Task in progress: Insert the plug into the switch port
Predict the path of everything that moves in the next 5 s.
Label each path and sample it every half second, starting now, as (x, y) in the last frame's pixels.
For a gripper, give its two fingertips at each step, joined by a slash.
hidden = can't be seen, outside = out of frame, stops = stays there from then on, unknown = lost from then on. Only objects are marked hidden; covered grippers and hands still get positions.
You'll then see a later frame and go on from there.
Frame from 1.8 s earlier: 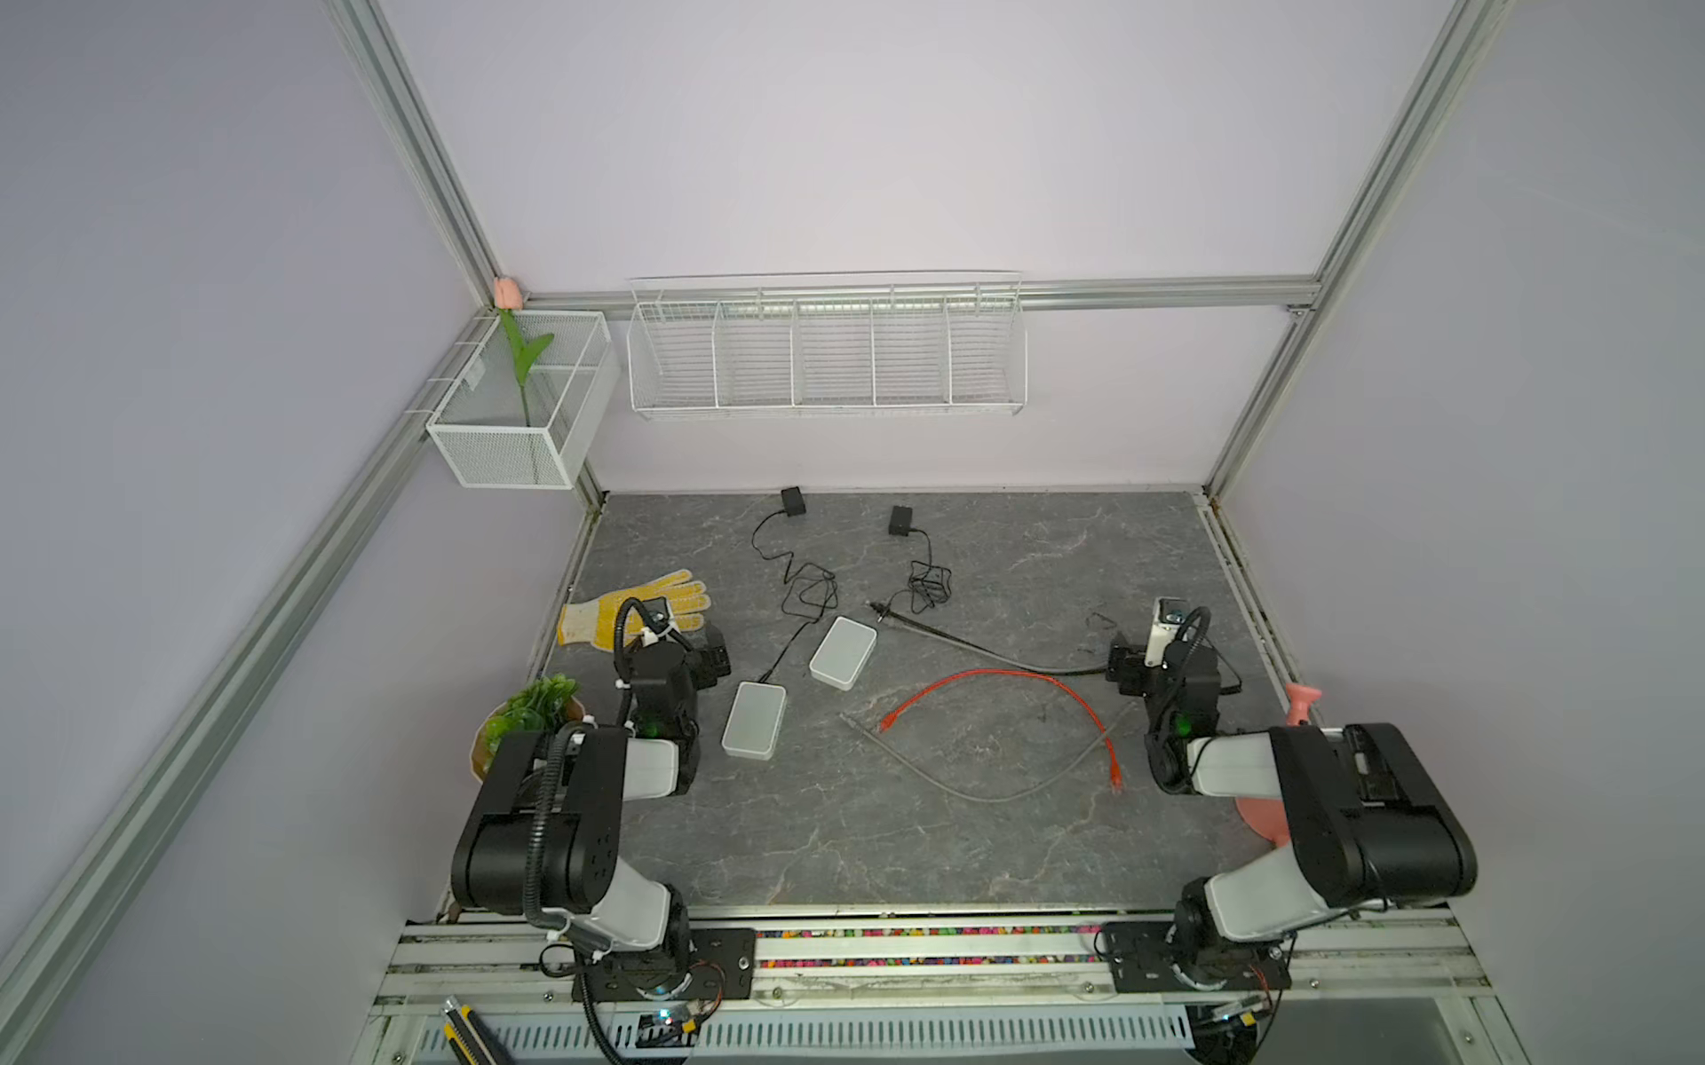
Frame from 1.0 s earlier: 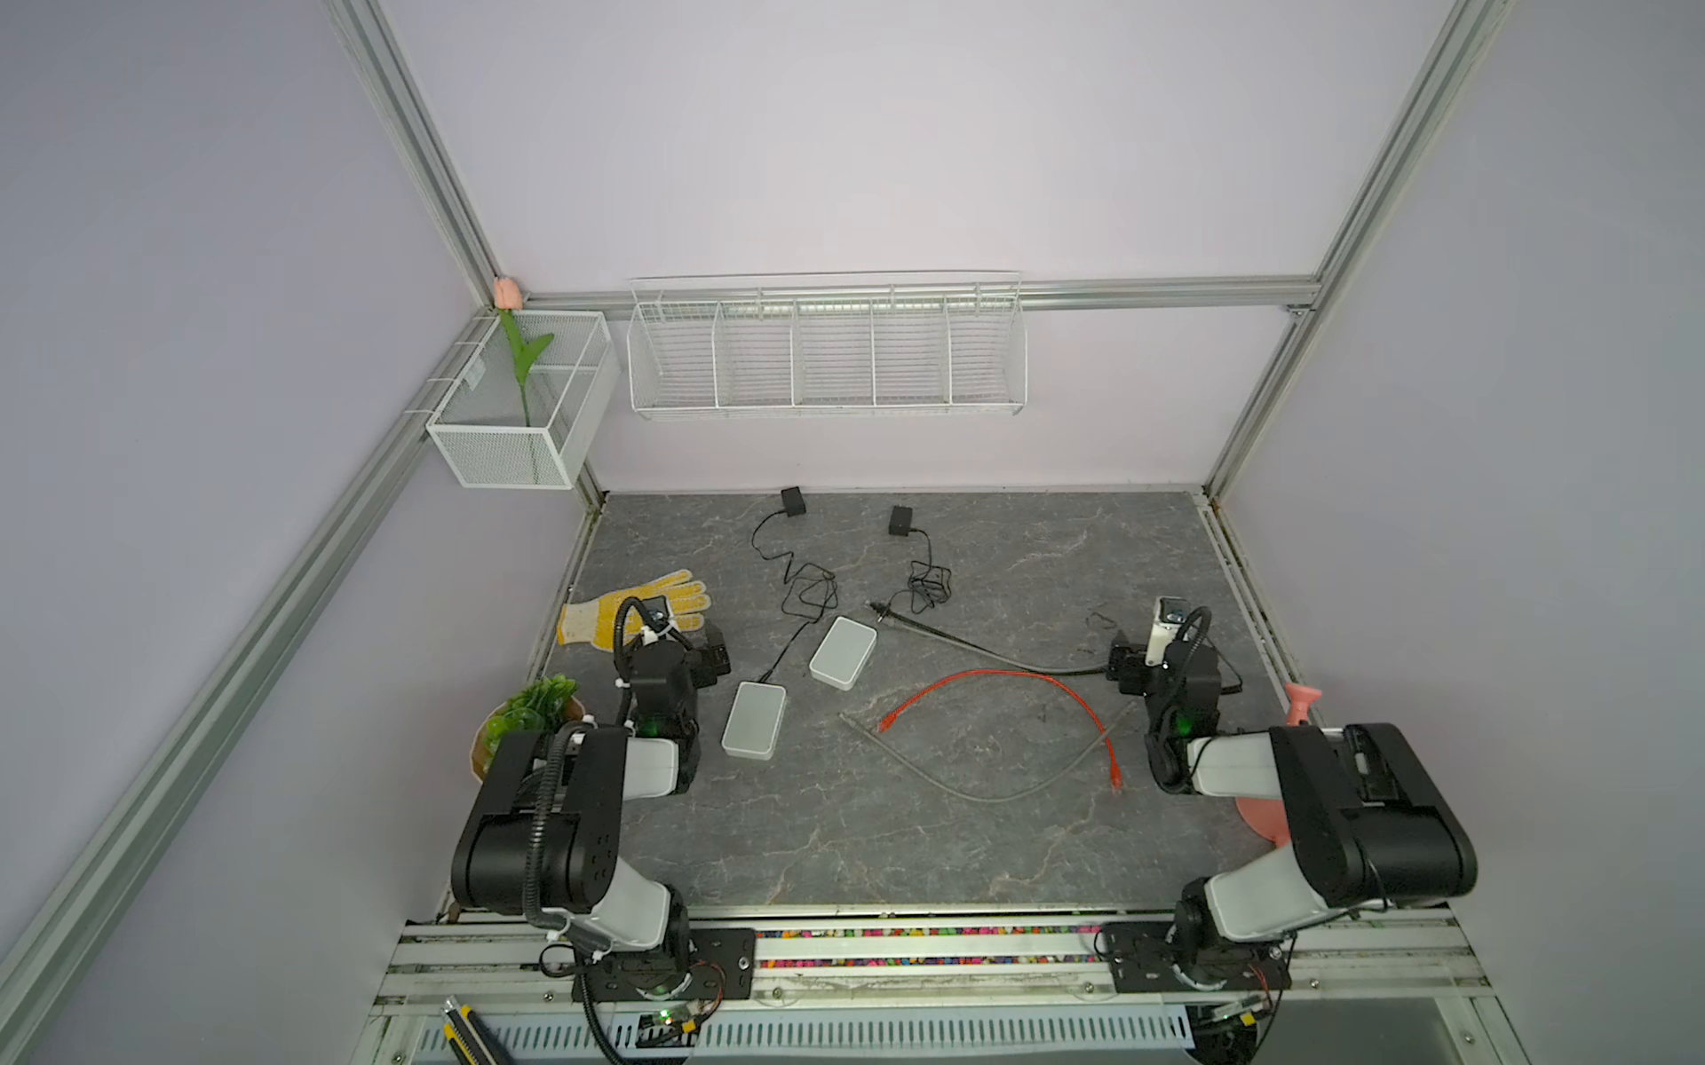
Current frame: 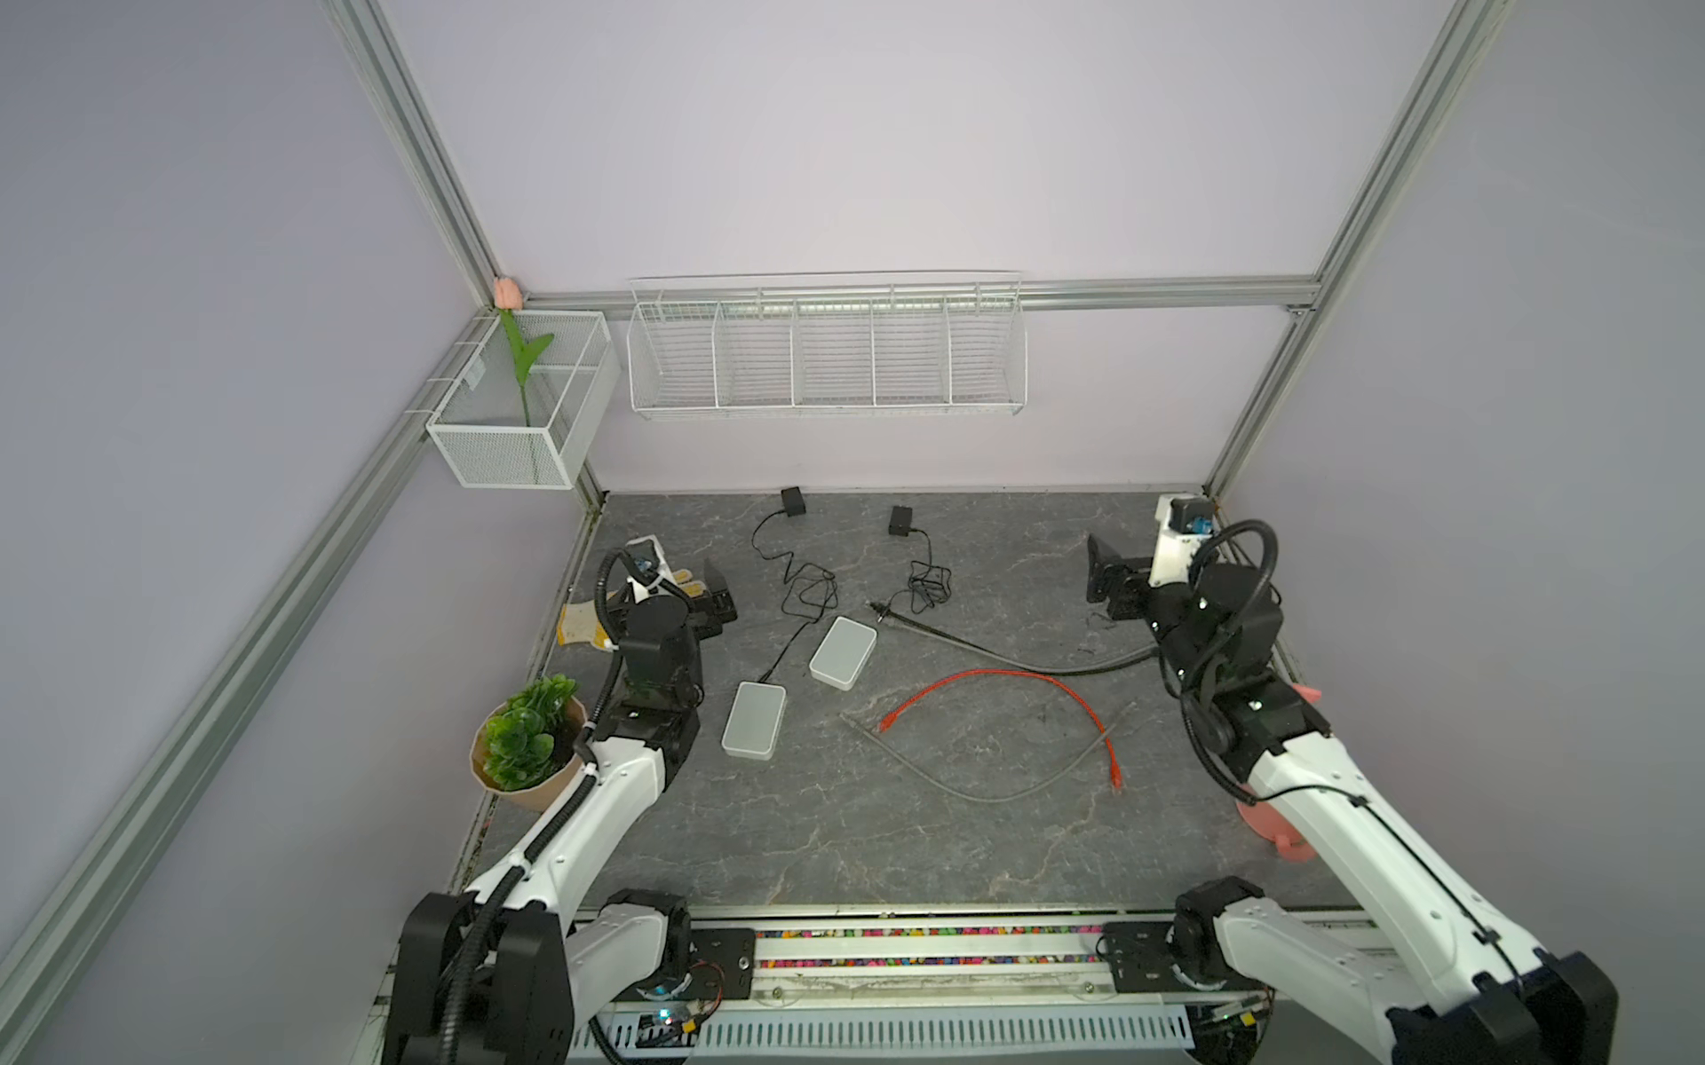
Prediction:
left gripper: (661, 562)/(711, 559) (727, 631)/(751, 658) (765, 627)/(780, 651) (779, 641)/(794, 654) (786, 637)/(797, 644) (795, 608)/(803, 613) (810, 591)/(818, 598) (821, 592)/(827, 600) (824, 594)/(830, 602) (822, 592)/(830, 605) (802, 595)/(818, 620)
right gripper: (1090, 535)/(1127, 551) (874, 604)/(900, 580) (887, 618)/(909, 598) (911, 627)/(932, 608) (927, 630)/(948, 611) (897, 645)/(920, 625) (859, 660)/(882, 638) (839, 650)/(859, 630) (827, 638)/(842, 624) stops

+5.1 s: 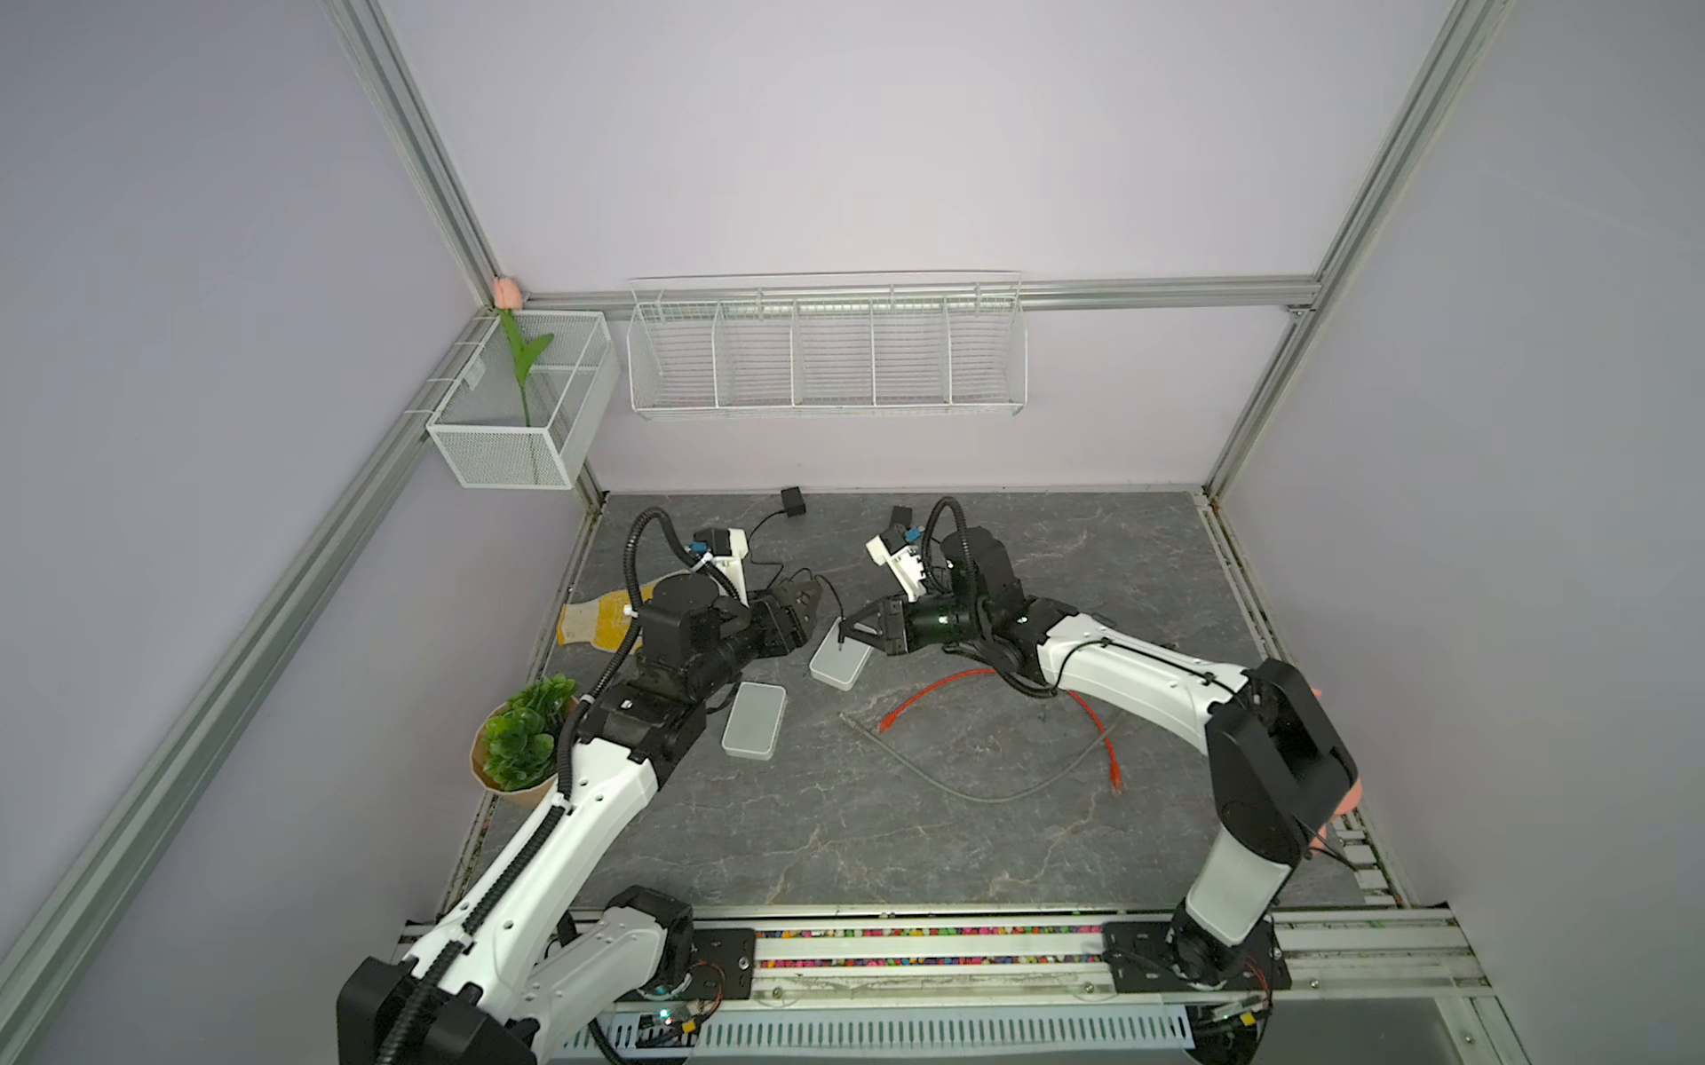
black power adapter cord with plug: (802, 578) (844, 567) (855, 564) (861, 564) (869, 564) (855, 578) (835, 594) (823, 607) stops
white network switch: (754, 719) (754, 719) (754, 719) (760, 719) (770, 714) (842, 721) (878, 724) stops
left gripper: (789, 602)/(807, 628) (757, 671)/(802, 684) (738, 716)/(797, 722) (738, 718)/(793, 723) (743, 714)/(797, 719) (816, 725)/(865, 747) (852, 725)/(899, 756) stops
right gripper: (839, 628)/(844, 623) (911, 591)/(916, 586) (940, 583)/(946, 578) (954, 581)/(959, 576) (967, 578)/(972, 572) (940, 604)/(946, 597) (923, 641)/(929, 633) (916, 667)/(921, 661) (912, 675)/(918, 668) (906, 676)/(911, 670) (898, 678)/(903, 672)

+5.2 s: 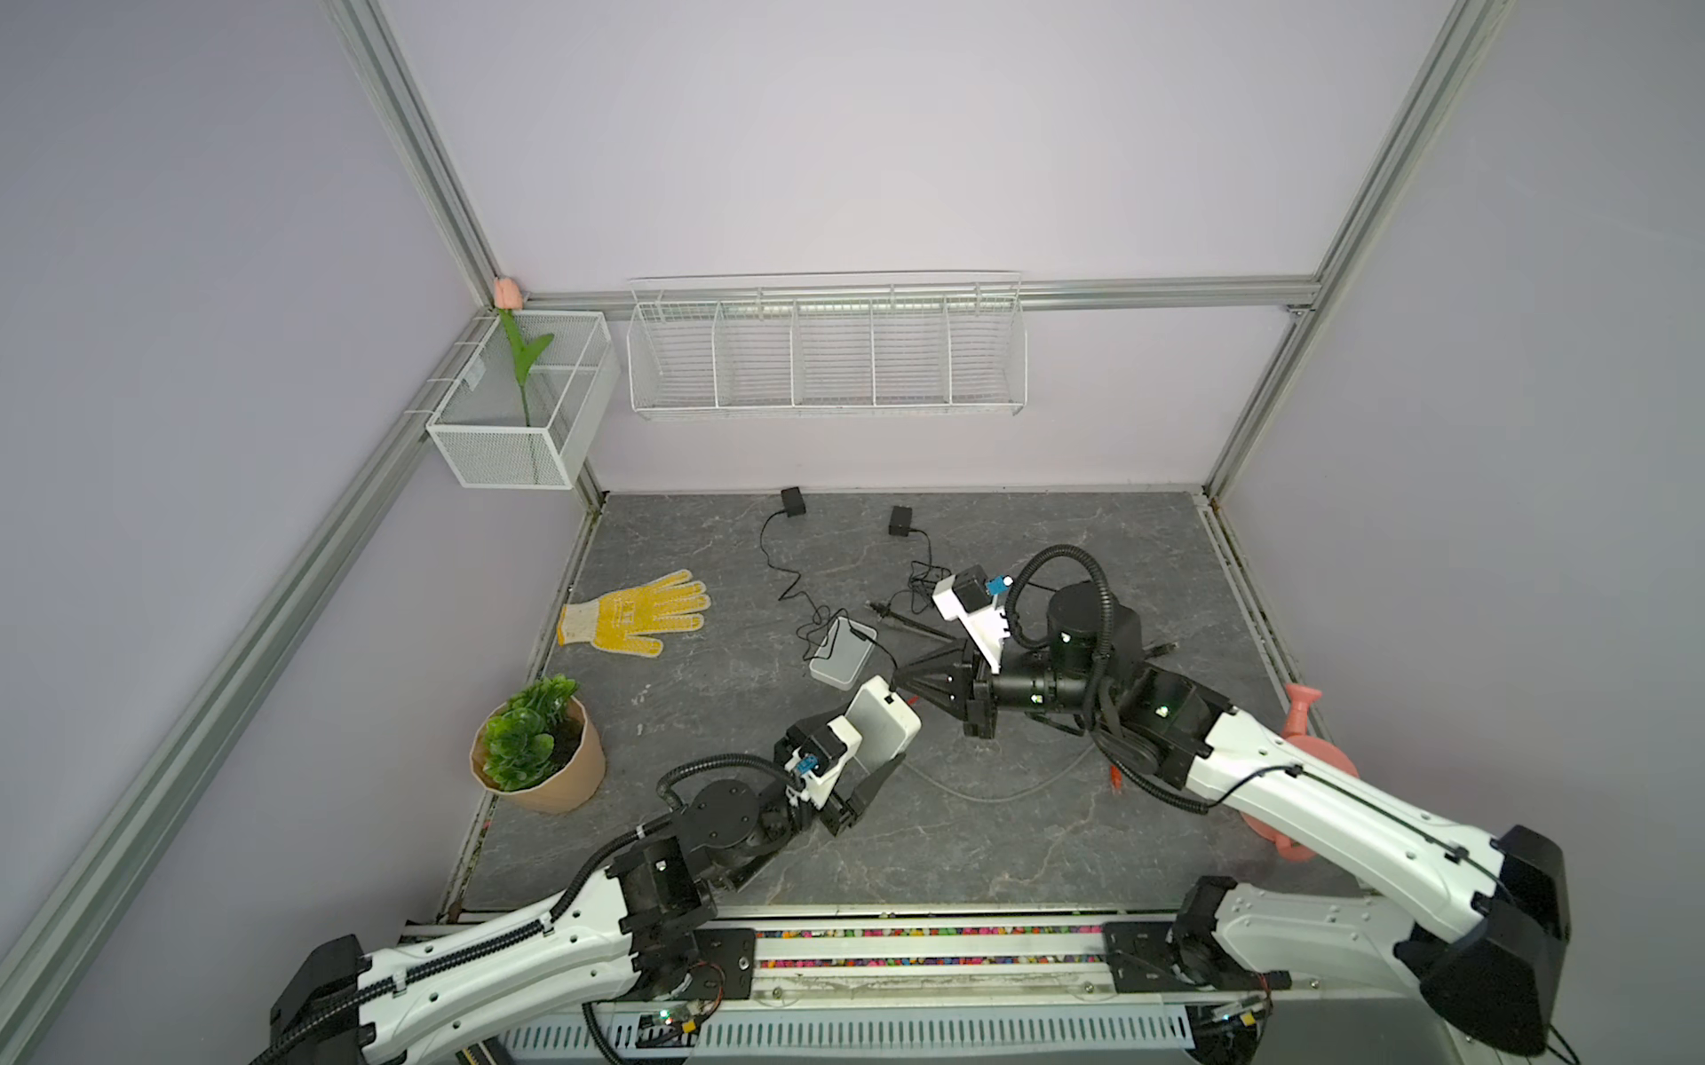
white network switch: (877, 722) (874, 724) (871, 722) (864, 727) (857, 732) (850, 738) (841, 740) (835, 738) (830, 738) stops
left gripper: (852, 719)/(900, 753) (850, 722)/(898, 756) (847, 722)/(895, 753) (839, 724)/(888, 757) (831, 727)/(881, 761) (823, 730)/(874, 764) (814, 732)/(865, 766) (808, 730)/(859, 765) (803, 730)/(854, 764) stops
right gripper: (895, 679)/(900, 674) (890, 684)/(895, 676) (885, 684)/(890, 676) (876, 690)/(881, 683) (867, 697)/(872, 690) (858, 703)/(863, 698) (849, 705)/(854, 700) (841, 703)/(846, 698) (835, 703)/(840, 698) stops

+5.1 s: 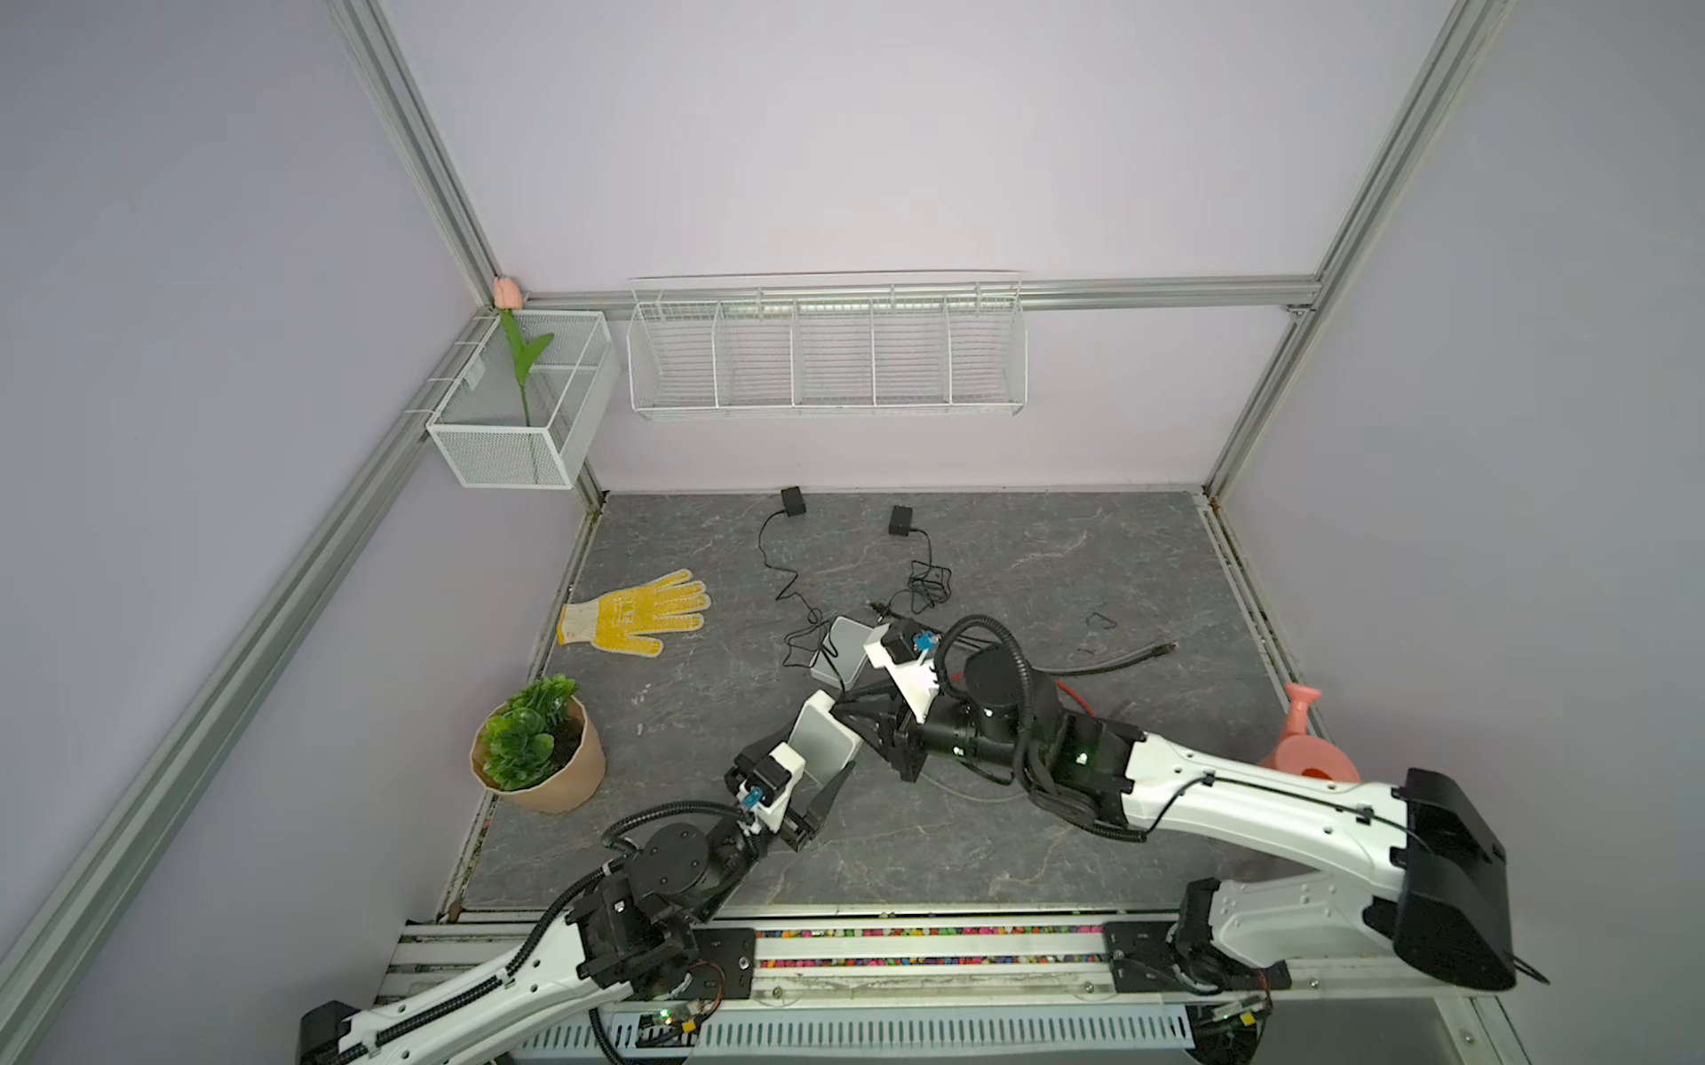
left gripper: (794, 730)/(847, 764) (762, 714)/(828, 745) stops
right gripper: (828, 714)/(844, 695) (869, 759)/(892, 738) (874, 753)/(894, 726) (858, 727)/(882, 700) (821, 700)/(839, 666) (802, 696)/(815, 669) (789, 698)/(794, 676) stops

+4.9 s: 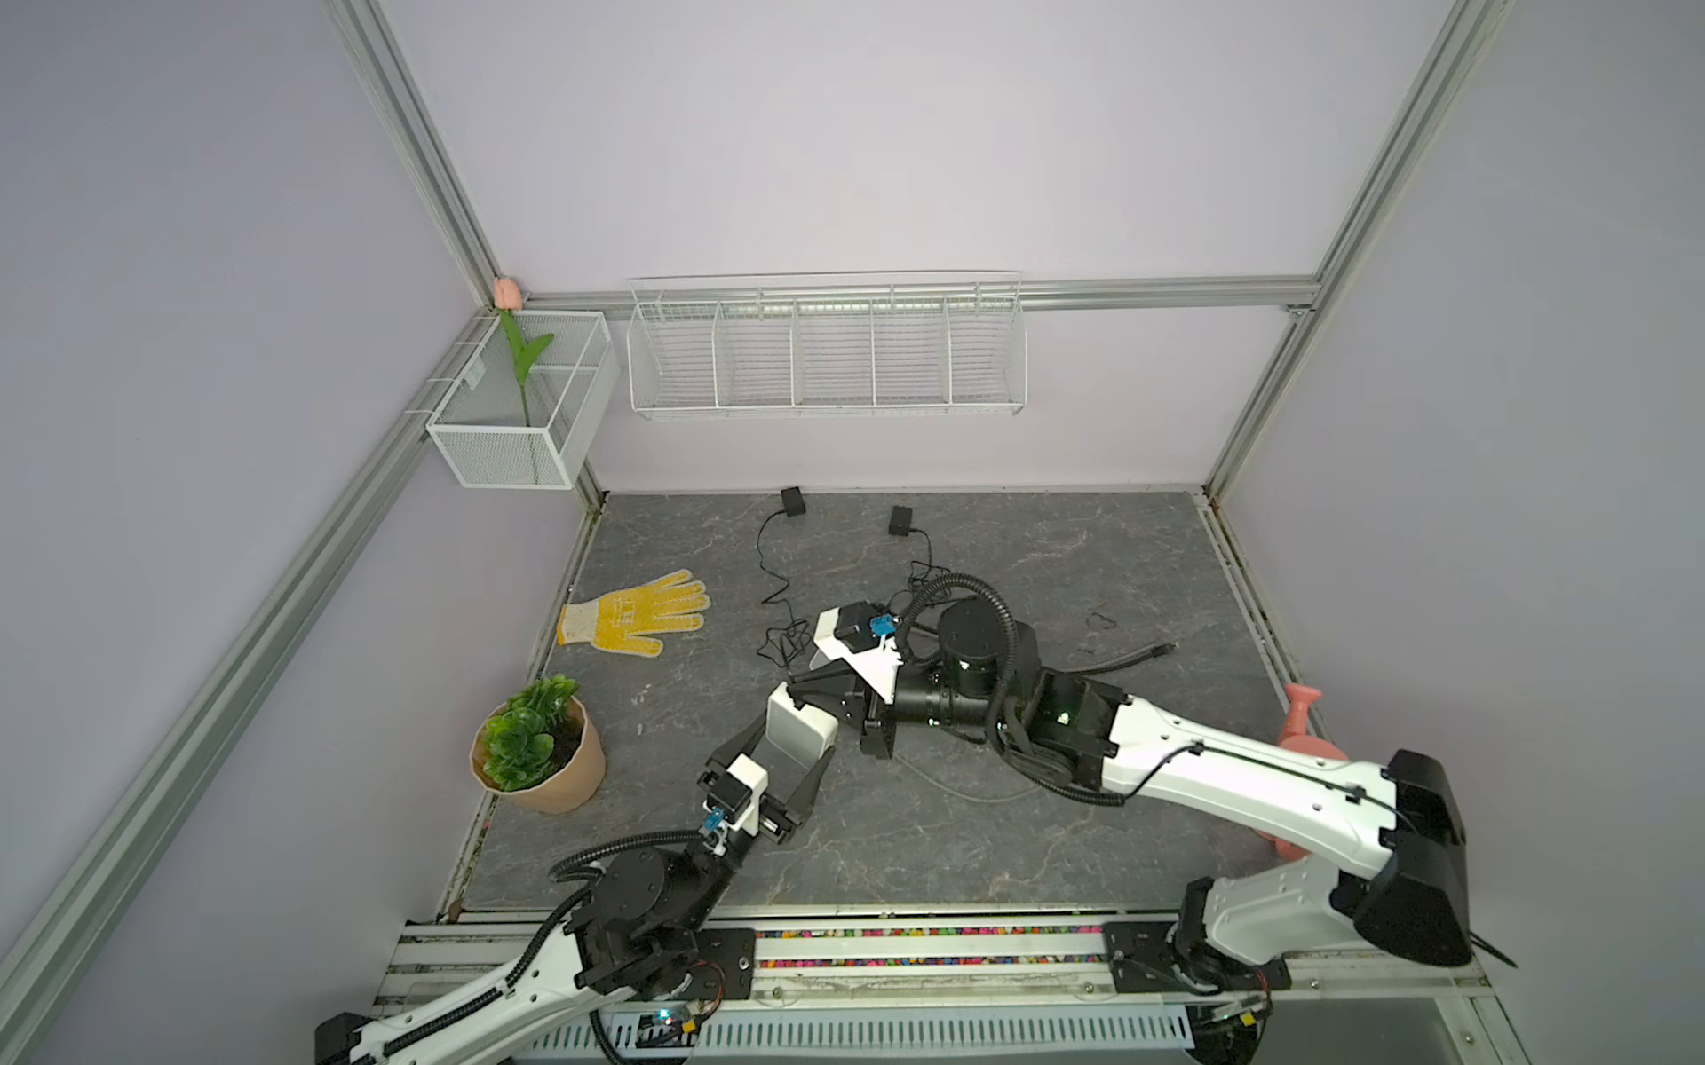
black power adapter cord with plug: (781, 618) (784, 620) (785, 620) (786, 620) (788, 622) (789, 623) (790, 623) (791, 623) (749, 583) (746, 602) (746, 618)
white network switch: (797, 727) (799, 730) (799, 730) (801, 730) (802, 730) (800, 730) (796, 731) (791, 732) (727, 666) (786, 698) (797, 730)
left gripper: (767, 719)/(831, 751) (768, 719)/(831, 753) (769, 719)/(831, 753) (770, 719)/(831, 753) (770, 721)/(831, 753) (770, 722)/(829, 756) (766, 723)/(825, 757) (762, 724)/(820, 759) (698, 676)/(765, 676) (759, 706)/(810, 714) (773, 735)/(823, 743)
right gripper: (789, 690)/(794, 682) (792, 692)/(797, 684) (793, 692)/(799, 684) (796, 692)/(801, 684) (799, 692)/(804, 684) (799, 694)/(805, 686) (800, 703)/(809, 689) (802, 714)/(815, 692) (866, 759)/(890, 735) (903, 727)/(927, 711) (885, 753)/(900, 740)

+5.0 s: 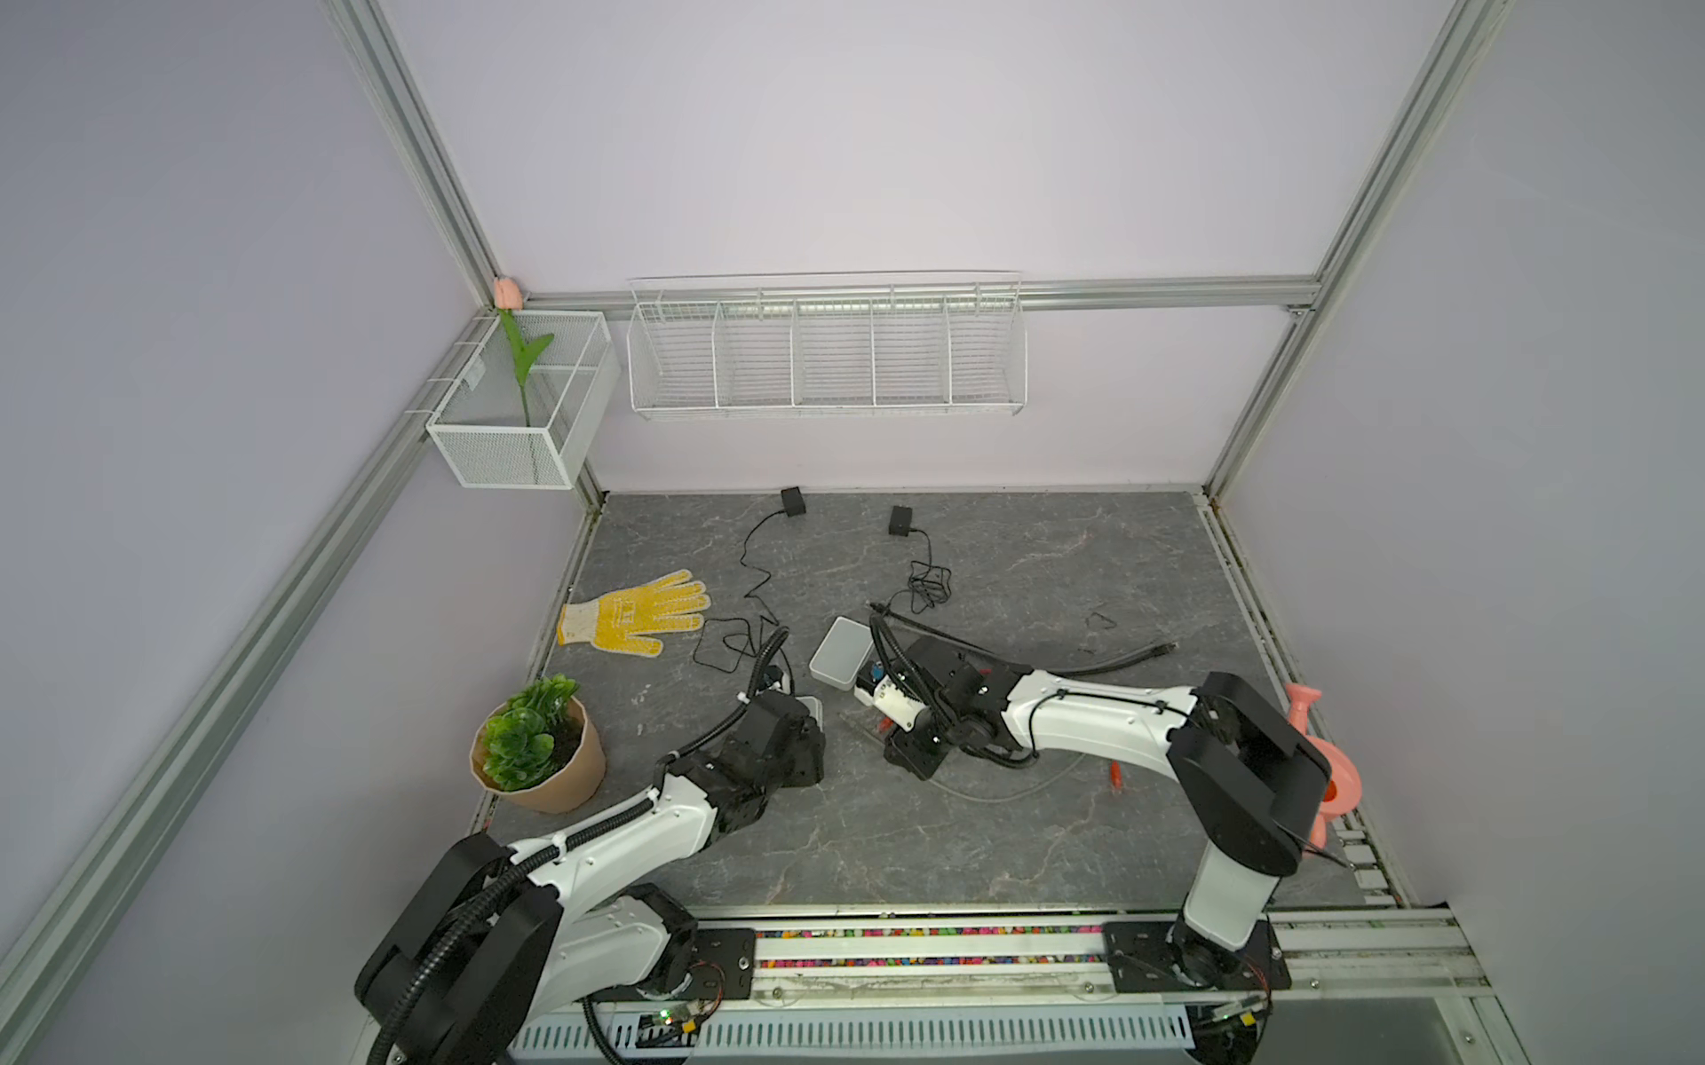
gray ethernet cable: (991, 793) (993, 791) (997, 785) (1005, 772) (1010, 763) (1006, 761) (1004, 762) (1000, 764) (992, 761) (984, 757) (975, 753)
left gripper: (773, 735)/(823, 743) (775, 734)/(827, 740) (775, 727)/(830, 729) (817, 704)/(856, 706) (848, 684)/(879, 693) (852, 678)/(882, 691) (850, 678)/(882, 697) (856, 689)/(880, 706) (867, 697)/(873, 705) (859, 694)/(864, 702) (850, 692)/(855, 700)
right gripper: (885, 753)/(900, 740) (889, 761)/(897, 753) (899, 774)/(907, 766) (927, 782)/(935, 774) (936, 783)/(944, 775) (934, 783)/(942, 775) (933, 760)/(940, 753) (913, 745)/(918, 740) (905, 745)/(914, 736) (885, 745)/(905, 725) (866, 732)/(887, 716)

